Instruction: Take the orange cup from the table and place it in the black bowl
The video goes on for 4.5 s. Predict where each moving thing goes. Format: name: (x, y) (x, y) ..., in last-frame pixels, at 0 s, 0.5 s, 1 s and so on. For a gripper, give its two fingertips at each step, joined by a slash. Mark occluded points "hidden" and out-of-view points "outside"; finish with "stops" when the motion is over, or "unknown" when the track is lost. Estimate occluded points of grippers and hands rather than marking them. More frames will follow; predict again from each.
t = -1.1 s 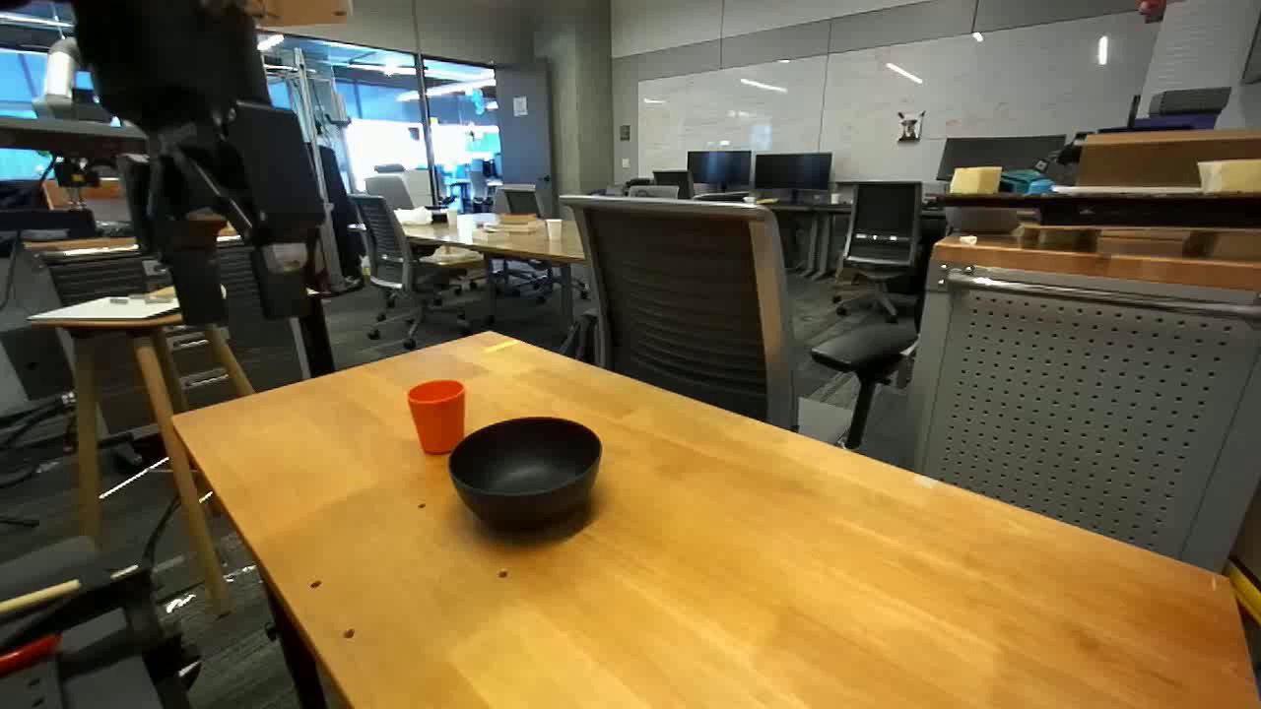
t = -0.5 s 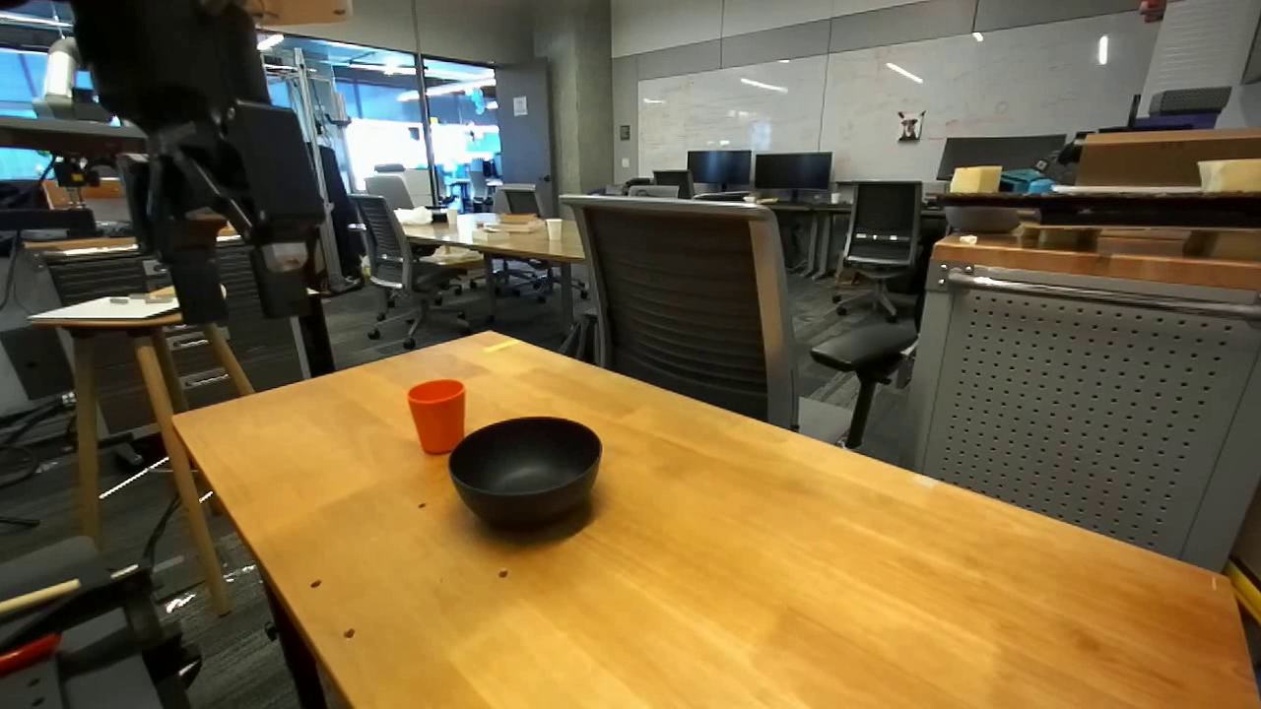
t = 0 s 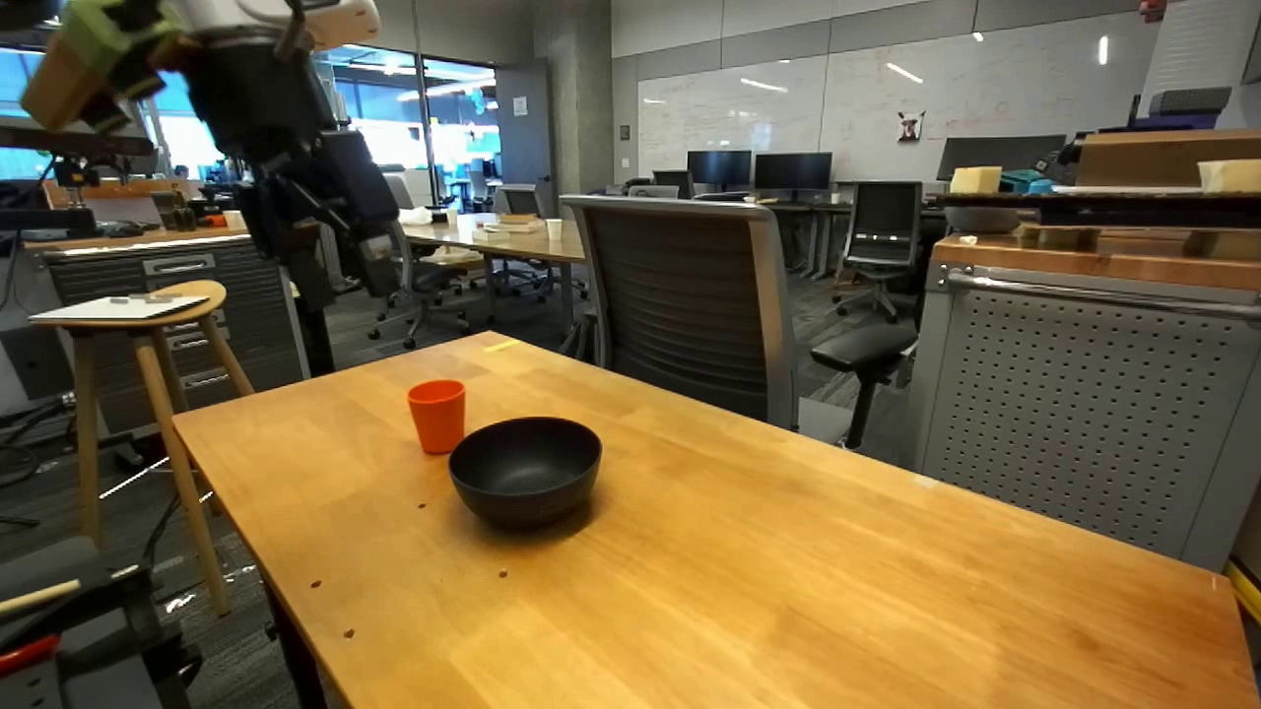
orange cup: (437, 416) (437, 416) (437, 416) (443, 412) (452, 400) (433, 368) (501, 330) (535, 386) (517, 447) (512, 459)
gripper: (386, 292)/(325, 307) (428, 342)/(385, 348) (455, 353)/(416, 364) (481, 400)/(450, 409) (478, 417)/(468, 420) (443, 379)/(441, 379) (525, 351)/(524, 350) (548, 420)/(547, 418) (527, 490)/(525, 485) (549, 394)/(519, 380)

